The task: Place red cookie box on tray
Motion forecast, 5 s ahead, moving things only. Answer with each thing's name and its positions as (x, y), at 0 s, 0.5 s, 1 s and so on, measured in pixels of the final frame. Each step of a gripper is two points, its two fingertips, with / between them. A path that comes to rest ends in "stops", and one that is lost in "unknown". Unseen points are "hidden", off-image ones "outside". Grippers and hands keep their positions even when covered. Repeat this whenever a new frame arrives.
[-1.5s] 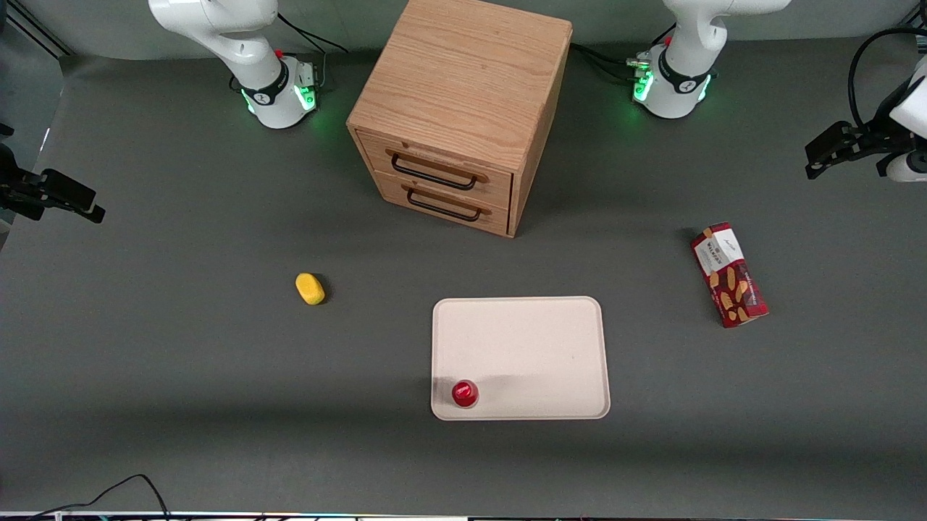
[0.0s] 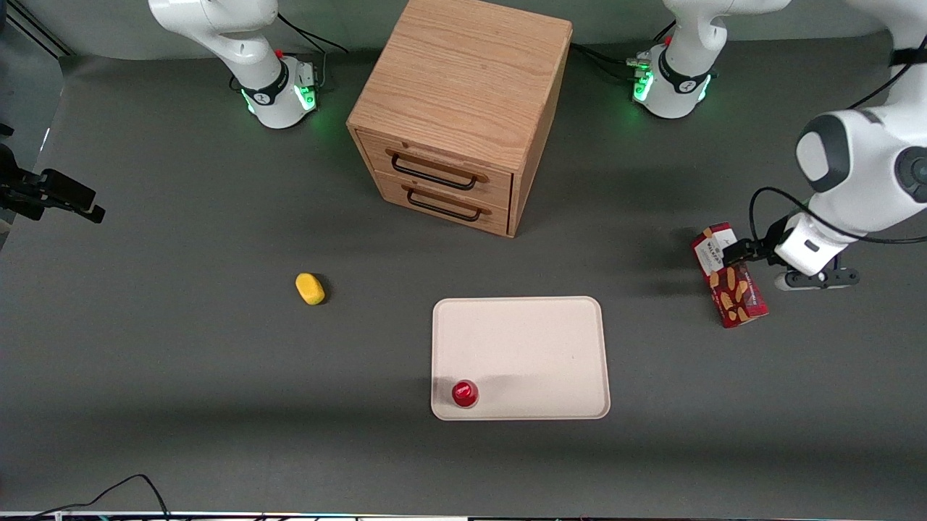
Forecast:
red cookie box: (730, 275) (729, 272) (727, 268) (727, 263) (760, 208) (641, 268) (586, 337) (579, 352) stops
gripper: (726, 263)/(768, 261) (713, 286)/(747, 285) (721, 290)/(731, 289) (725, 277)/(730, 277) (758, 225)/(766, 225) (642, 287)/(649, 286) (588, 355)/(595, 353) (581, 366)/(586, 365) (581, 366)/(591, 363) (611, 314)/(657, 304) (702, 246)/(759, 242)

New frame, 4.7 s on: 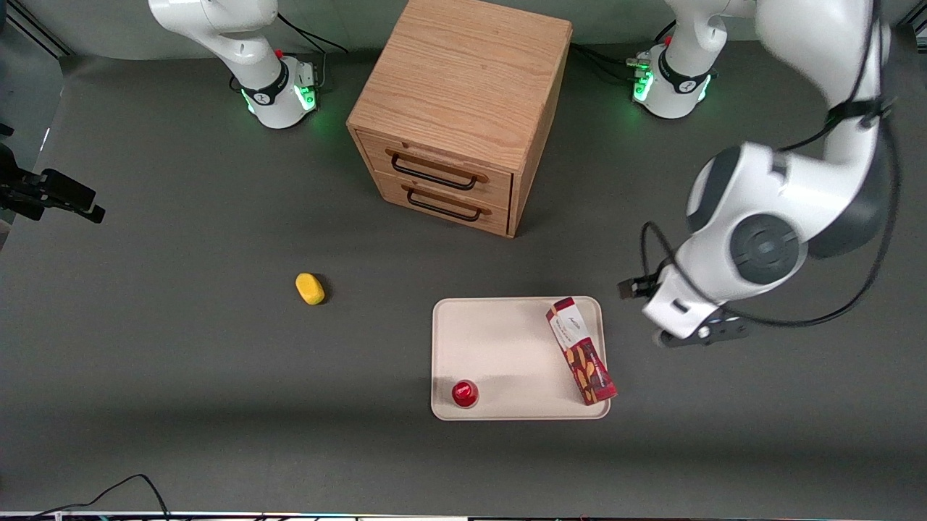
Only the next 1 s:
gripper: (637, 289)/(687, 282) (731, 230)/(789, 226) (781, 203)/(839, 204)

